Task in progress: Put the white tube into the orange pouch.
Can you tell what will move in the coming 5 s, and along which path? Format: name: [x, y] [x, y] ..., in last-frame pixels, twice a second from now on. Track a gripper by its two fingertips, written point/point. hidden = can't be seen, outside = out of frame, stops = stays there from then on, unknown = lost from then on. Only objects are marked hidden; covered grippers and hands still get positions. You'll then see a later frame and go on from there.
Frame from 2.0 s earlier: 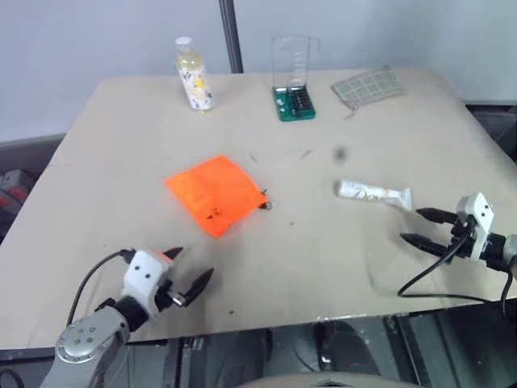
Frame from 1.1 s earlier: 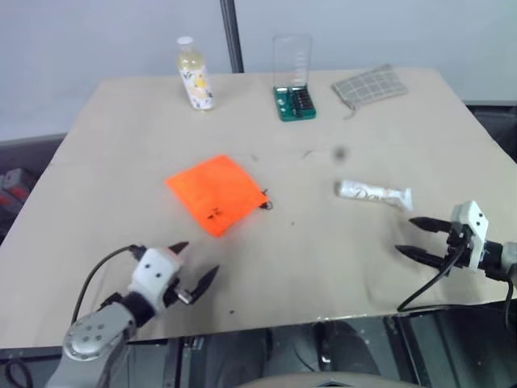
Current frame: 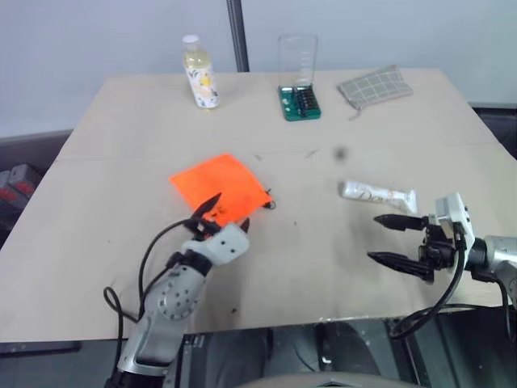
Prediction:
orange drawstring pouch: [221, 192] [221, 192] [219, 189] [217, 187] [214, 187] [216, 188] [216, 186] [217, 186] [228, 186] [244, 188] [246, 190]
white tube: [378, 195] [378, 195] [378, 195] [378, 195] [374, 193] [370, 197] [318, 200] [274, 207] [261, 198] [251, 192] [258, 192]
left gripper: [221, 192]/[249, 217] [219, 188]/[246, 215] [219, 186]/[234, 207] [220, 183]/[222, 200] [225, 179]/[227, 188] [227, 184]/[232, 192] [229, 176]/[234, 186] [233, 176]/[238, 185] [246, 178]/[250, 187] [263, 181]/[270, 186] [262, 178]/[273, 181]
right gripper: [373, 218]/[367, 254] [374, 217]/[367, 254] [377, 210]/[366, 245] [380, 202]/[365, 235] [386, 175]/[372, 206] [378, 192]/[367, 209] [330, 196]/[317, 209] [288, 202]/[281, 215] [271, 194]/[269, 204] [260, 185]/[257, 197] [281, 181]/[263, 202]

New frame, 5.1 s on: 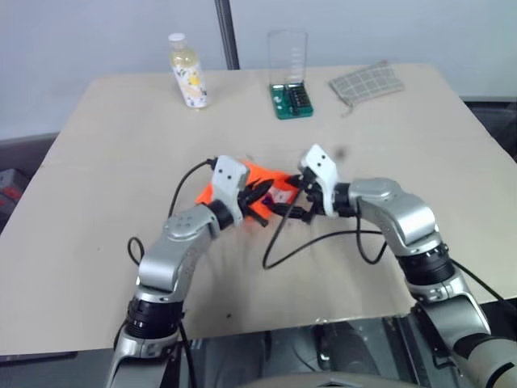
left gripper: [262, 178]/[274, 179] [258, 178]/[269, 180] [253, 178]/[264, 182] [248, 181]/[259, 185] [244, 180]/[254, 185] [243, 184]/[254, 188] [242, 187]/[252, 191] [242, 188]/[251, 192] [243, 187]/[255, 191] [254, 173]/[271, 184] [272, 145]/[288, 157]
right gripper: [285, 180]/[264, 203] [297, 177]/[284, 205] [308, 172]/[297, 194] [300, 176]/[298, 182] [310, 154]/[308, 157] [309, 173]/[304, 185] [300, 183]/[295, 195] [291, 179]/[290, 183] [303, 157]/[302, 159] [315, 126]/[313, 129] [311, 108]/[309, 111]

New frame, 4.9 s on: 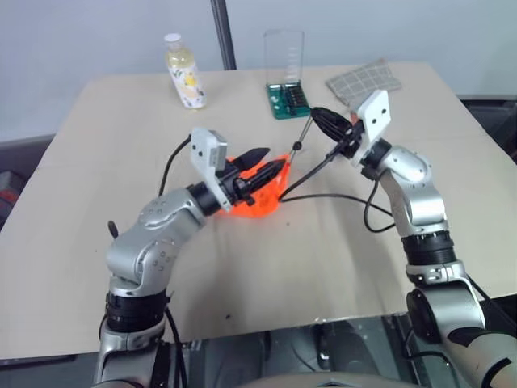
orange drawstring pouch: [250, 186] [253, 187] [253, 187] [252, 182] [274, 164] [285, 163] [284, 164] [284, 165] [284, 167] [278, 170] [301, 166]
left gripper: [270, 149]/[286, 160] [282, 133]/[296, 143] [297, 136]/[301, 141] [295, 124]/[298, 129] [292, 128]/[305, 141] [285, 94]/[315, 123] [303, 82]/[330, 108] [310, 85]/[326, 100] [309, 100]/[317, 106] [306, 129]/[313, 136] [294, 153]/[313, 173]
right gripper: [313, 108]/[311, 112] [303, 106]/[301, 110] [302, 107]/[301, 111] [303, 80]/[301, 85] [332, 0]/[330, 0] [332, 0]/[330, 0] [321, 0]/[318, 0] [319, 0]/[317, 0] [319, 0]/[317, 0] outside outside

